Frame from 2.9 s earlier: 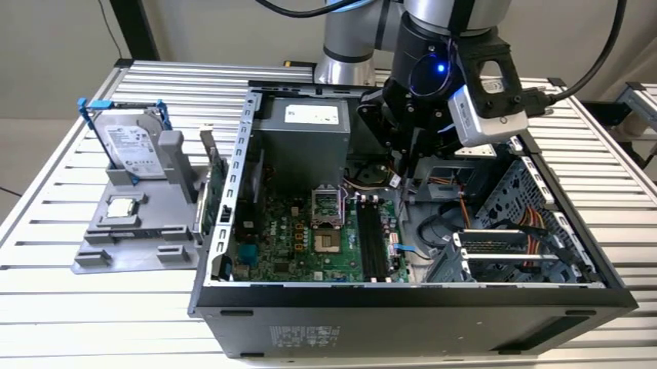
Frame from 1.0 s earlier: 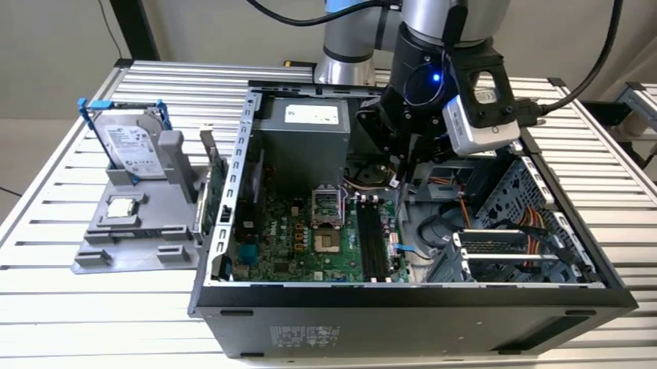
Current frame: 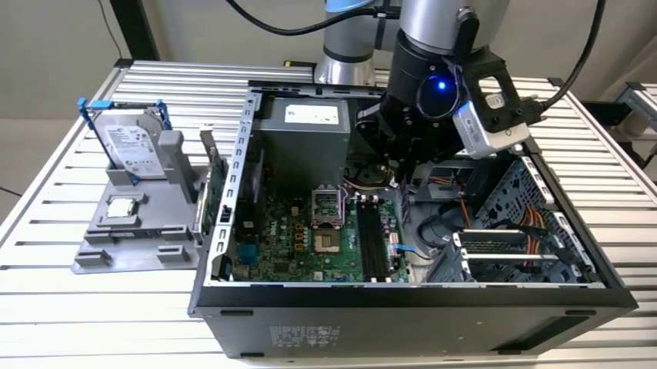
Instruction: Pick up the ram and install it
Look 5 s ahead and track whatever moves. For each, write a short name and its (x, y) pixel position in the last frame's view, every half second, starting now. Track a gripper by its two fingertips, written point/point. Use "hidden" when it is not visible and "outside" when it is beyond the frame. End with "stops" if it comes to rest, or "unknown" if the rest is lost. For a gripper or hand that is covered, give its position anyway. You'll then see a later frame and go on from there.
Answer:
RAM stick: (403, 177) (402, 179) (400, 181) (400, 183) (400, 185) (403, 188) (404, 189) (404, 190) (405, 191) stops
gripper: (402, 178)/(402, 178) (401, 179)/(401, 179) (397, 179)/(397, 179) (396, 181)/(396, 181) (397, 183)/(397, 183) (400, 185)/(400, 185) (401, 186)/(401, 186) (402, 187)/(402, 187) (402, 187)/(402, 187) stops

